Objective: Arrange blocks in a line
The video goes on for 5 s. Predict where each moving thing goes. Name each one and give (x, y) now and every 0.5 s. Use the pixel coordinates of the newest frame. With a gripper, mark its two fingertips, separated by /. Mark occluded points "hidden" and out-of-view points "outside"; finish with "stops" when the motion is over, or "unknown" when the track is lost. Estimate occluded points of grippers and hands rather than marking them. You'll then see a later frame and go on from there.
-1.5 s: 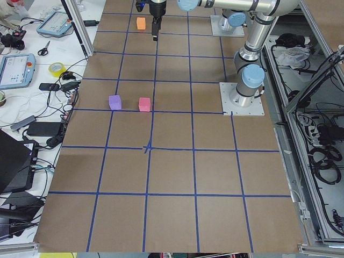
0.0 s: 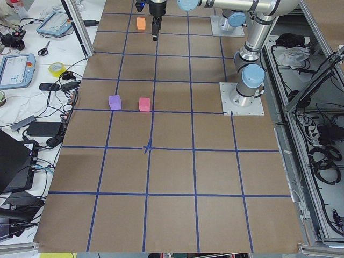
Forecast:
robot's right gripper: outside outside outside outside outside outside (138, 13)/(140, 7) (140, 24)/(141, 18) (140, 27)/(141, 21) (140, 27)/(141, 23) (139, 30)/(139, 26)

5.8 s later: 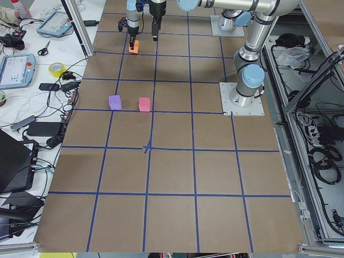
orange block: (134, 47) (133, 49) (134, 51) (135, 53) stops
robot's left gripper: (156, 41)/(158, 31) (156, 41)/(158, 31) (156, 41)/(158, 31) (156, 41)/(158, 31) (156, 41)/(158, 31) (156, 41)/(158, 31) (156, 41)/(158, 31) (155, 41)/(158, 31) (154, 40)/(158, 30) (150, 40)/(151, 30) (143, 38)/(144, 28)
robot's right gripper: (133, 50)/(134, 45) (132, 53)/(134, 48) (134, 56)/(135, 51) (134, 56)/(136, 51) (134, 57)/(136, 52) (135, 57)/(136, 53) (135, 58)/(137, 52) (134, 53)/(136, 45) (140, 26)/(142, 19) (155, 2)/outside outside

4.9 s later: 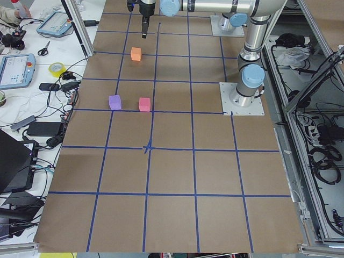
orange block: (136, 54) (136, 54) (136, 54) (136, 54) (136, 54) (136, 54) (135, 54) (132, 55) (128, 55) (128, 72) (128, 90)
robot's left gripper: (144, 38)/(145, 28) (138, 43)/(139, 34) (135, 49)/(136, 39) (134, 53)/(134, 44) (134, 56)/(134, 47) (135, 58)/(135, 49) (134, 57)/(135, 52) (131, 54)/(131, 48) (126, 62)/(126, 57) (125, 81)/(125, 74) (127, 98)/(128, 91)

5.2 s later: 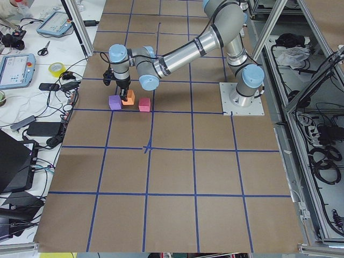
robot's left gripper: (126, 100)/(127, 94) (127, 103)/(128, 96) (128, 104)/(129, 97) (128, 105)/(129, 98) (128, 106)/(129, 99) (128, 106)/(130, 99) (127, 105)/(129, 93) (130, 87)/(131, 76) (144, 53)/(145, 42) (157, 39)/(158, 29) (158, 36)/(160, 27)

